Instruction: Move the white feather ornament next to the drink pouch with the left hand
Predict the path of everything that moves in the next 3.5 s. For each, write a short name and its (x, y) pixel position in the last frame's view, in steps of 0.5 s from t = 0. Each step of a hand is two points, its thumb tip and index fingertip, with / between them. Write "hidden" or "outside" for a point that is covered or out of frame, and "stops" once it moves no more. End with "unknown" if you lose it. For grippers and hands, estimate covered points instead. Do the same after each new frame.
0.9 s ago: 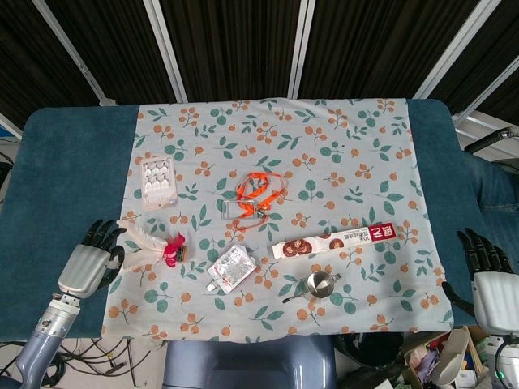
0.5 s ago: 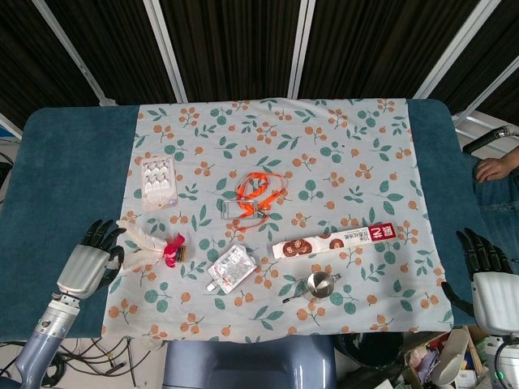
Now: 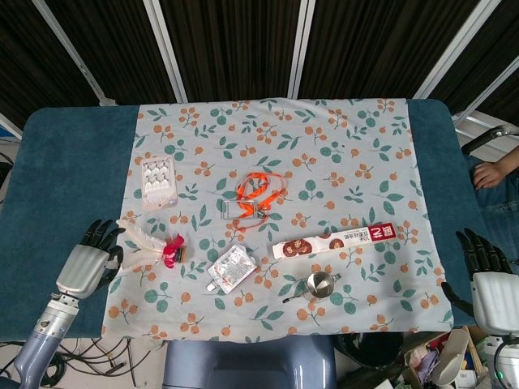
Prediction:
white feather shuttlecock: (155, 248) (157, 247) (163, 241) (182, 240) (198, 252) stops
left robot hand: (118, 247)/(125, 229) (121, 246)/(127, 229) (139, 236)/(148, 216) (178, 231)/(186, 210) (205, 246)/(215, 223) (182, 264)/(209, 222) (129, 251)/(142, 200) (66, 266)/(63, 211)

